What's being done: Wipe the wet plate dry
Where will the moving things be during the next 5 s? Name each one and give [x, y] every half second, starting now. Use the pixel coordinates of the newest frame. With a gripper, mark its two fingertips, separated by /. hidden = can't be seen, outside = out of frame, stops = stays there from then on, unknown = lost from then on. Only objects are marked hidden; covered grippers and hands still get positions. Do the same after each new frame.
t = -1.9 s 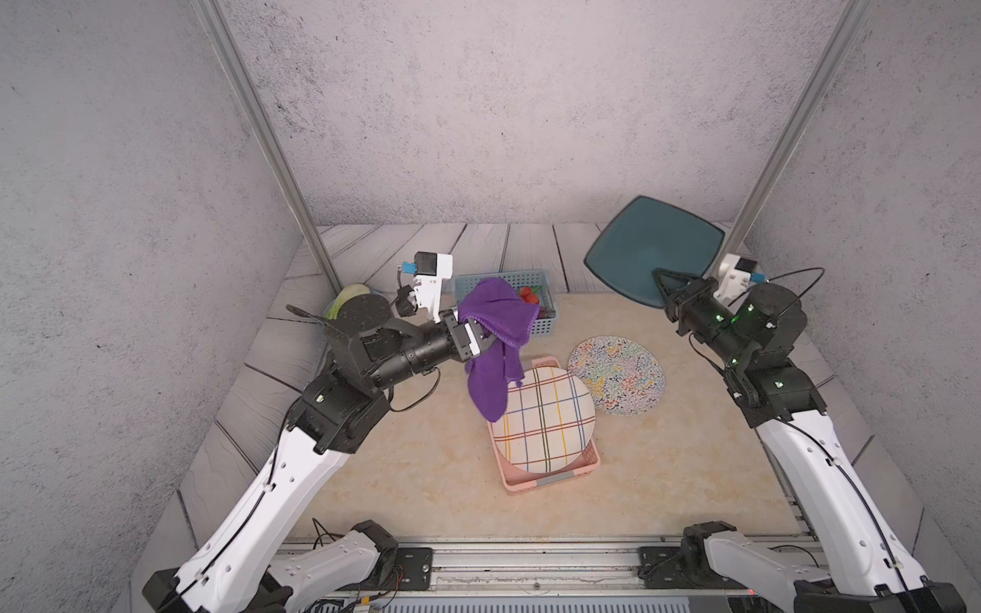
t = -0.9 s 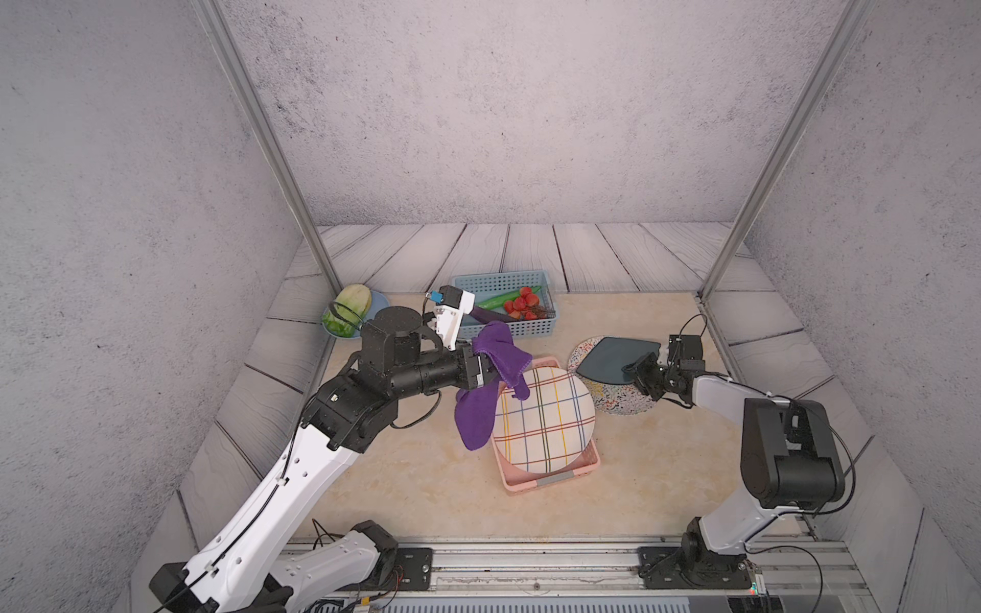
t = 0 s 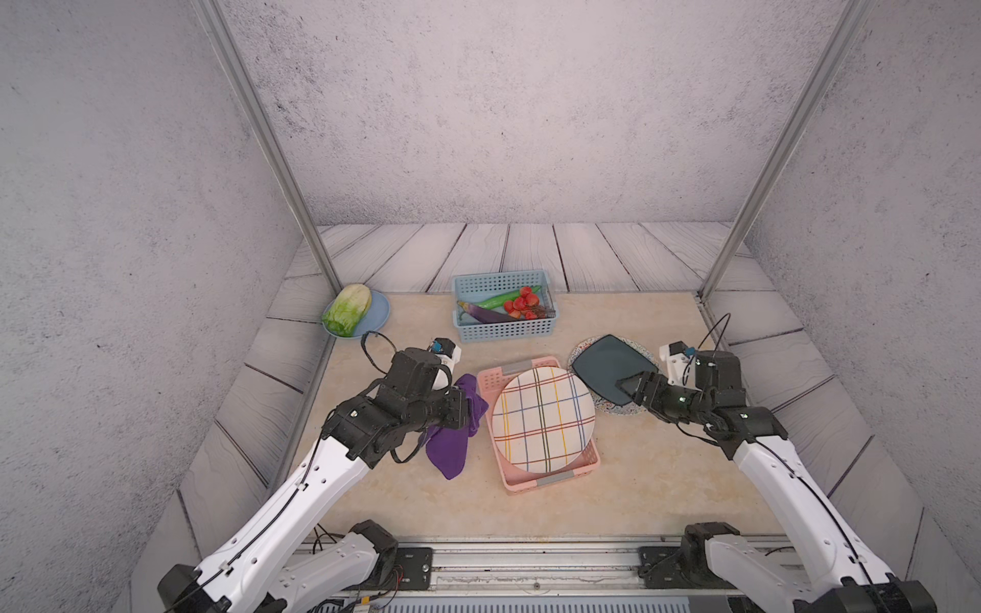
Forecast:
round plaid plate: [543, 418] [543, 418] [538, 402] [534, 386] [509, 338] [533, 300] [563, 260] [551, 233] [520, 221] [538, 190] [538, 192]
purple cloth: [455, 425] [469, 441] [470, 423] [472, 404] [489, 350] [484, 315] [473, 300] [484, 291] [507, 282] [524, 291] [494, 245]
left gripper: [477, 405]/[477, 411] [481, 423]/[481, 429] [486, 410]/[486, 416] [490, 396]/[490, 404] [512, 317]/[513, 324] [479, 275]/[482, 282] [447, 263]/[452, 271] [460, 256]/[464, 264] [490, 251]/[495, 259] [497, 244]/[501, 251] [480, 213]/[484, 221]
right gripper: [618, 382]/[622, 394] [576, 408]/[581, 414] [573, 397]/[577, 403] [569, 387]/[573, 392] [551, 349]/[556, 354] [575, 323]/[579, 328] [604, 297]/[608, 303] [599, 277]/[602, 283] [575, 265]/[579, 271] [590, 241]/[595, 247] [587, 244]/[592, 250]

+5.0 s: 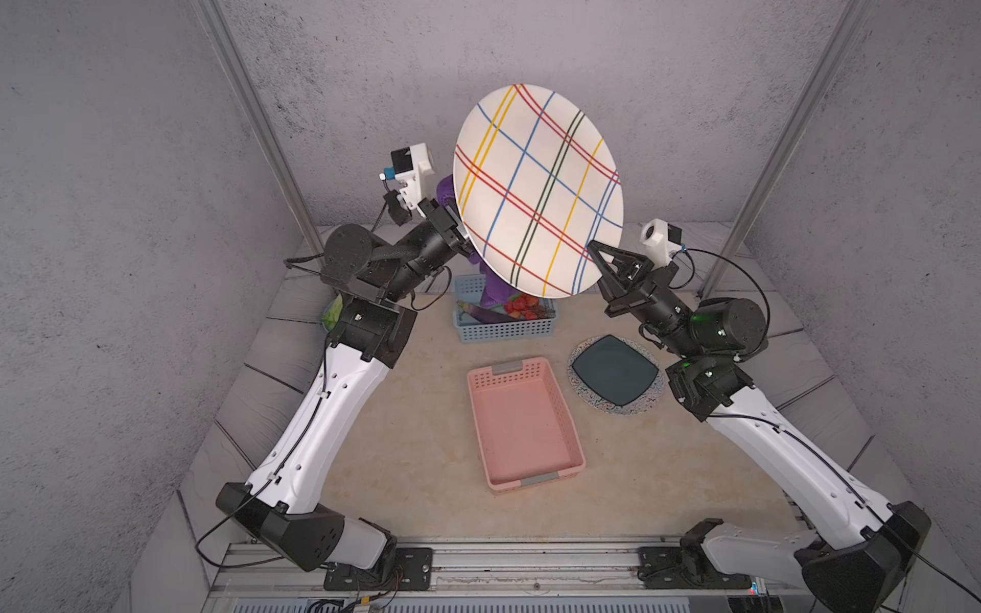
round plaid plate: [538, 192] [509, 201] [527, 158] [538, 217] [518, 287] [507, 293] [527, 268] [560, 218] [526, 212] [522, 193] [557, 172]
purple cloth: [494, 245] [498, 253] [564, 302] [483, 298] [481, 319] [496, 332] [484, 296] [490, 274] [502, 280] [500, 263] [523, 305]
left gripper: [480, 213]/[484, 221] [487, 234]/[492, 242] [530, 261]/[535, 268] [496, 284]/[499, 292] [510, 284]/[511, 291] [545, 302]/[545, 310] [511, 261]/[514, 269] [484, 234]/[489, 242] [490, 233]/[495, 241] [489, 234]/[494, 242] [520, 265]/[524, 273]
right gripper: [587, 244]/[592, 250] [573, 251]/[578, 257] [584, 218]/[589, 224] [586, 254]/[590, 260] [560, 308]/[565, 313] [553, 312]/[557, 317] [573, 297]/[578, 302] [606, 264]/[611, 270] [583, 262]/[588, 268] [580, 251]/[585, 257] [602, 230]/[606, 236]

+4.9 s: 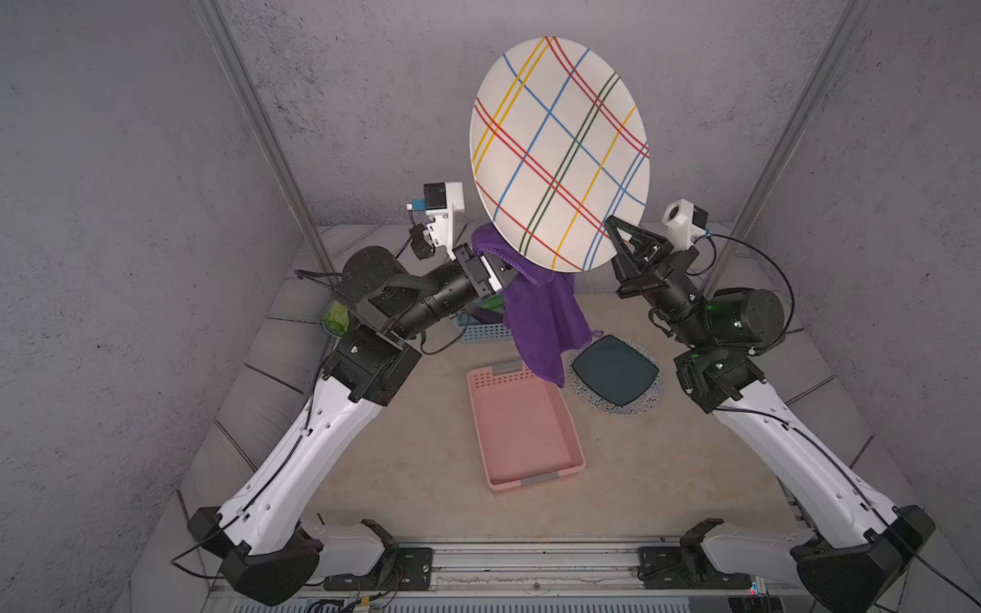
round plaid plate: [559, 155] [546, 240] [540, 288] [584, 319] [629, 349] [631, 364] [623, 374] [618, 380] stops
purple cloth: [537, 302] [468, 316] [478, 325] [462, 358] [446, 390] [441, 407] [440, 420] [439, 429] [448, 450] [447, 469] [449, 487]
left gripper: [526, 257]/[530, 265] [495, 296]/[498, 303] [536, 294]/[538, 302] [498, 326]/[499, 333] [459, 357]/[460, 365] [455, 377]/[456, 385] [460, 394]/[460, 402] [461, 410]/[461, 417] [411, 495]/[453, 483] [392, 515]/[447, 511] [415, 515]/[472, 504]
right gripper: [605, 219]/[610, 225] [587, 271]/[592, 277] [578, 311]/[583, 317] [614, 338]/[618, 344] [650, 365]/[653, 372] [657, 373]/[660, 381] [656, 377]/[658, 385] [668, 378]/[662, 393] [674, 381]/[662, 399] [676, 378]/[663, 396] [595, 396]/[583, 418]

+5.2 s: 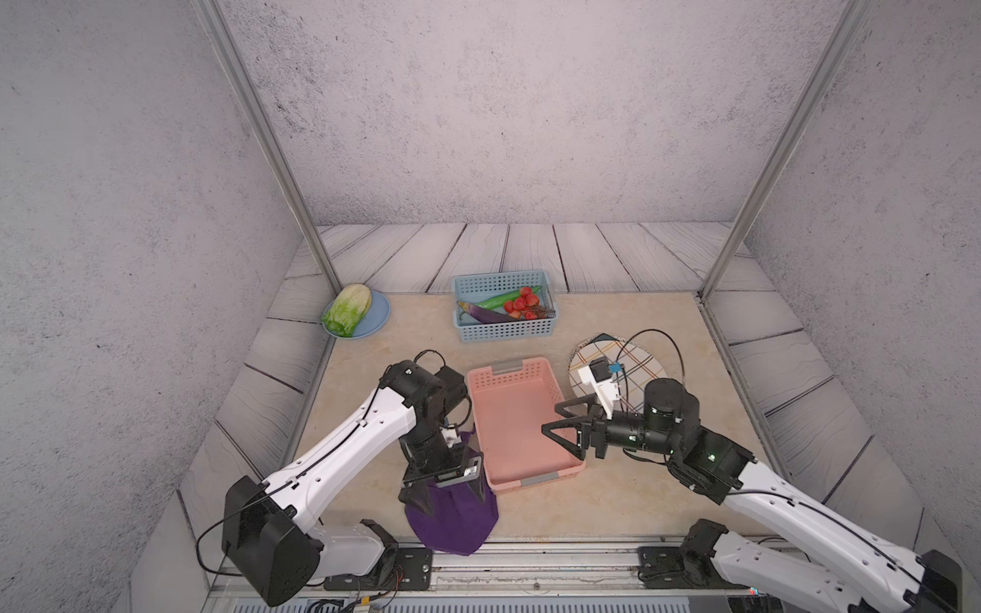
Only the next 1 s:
left gripper: [428, 515]/[484, 500] [418, 402]/[434, 423] [402, 385]/[403, 412]
right gripper: [555, 406]/[543, 429] [656, 389]/[647, 417] [645, 382]/[641, 408]

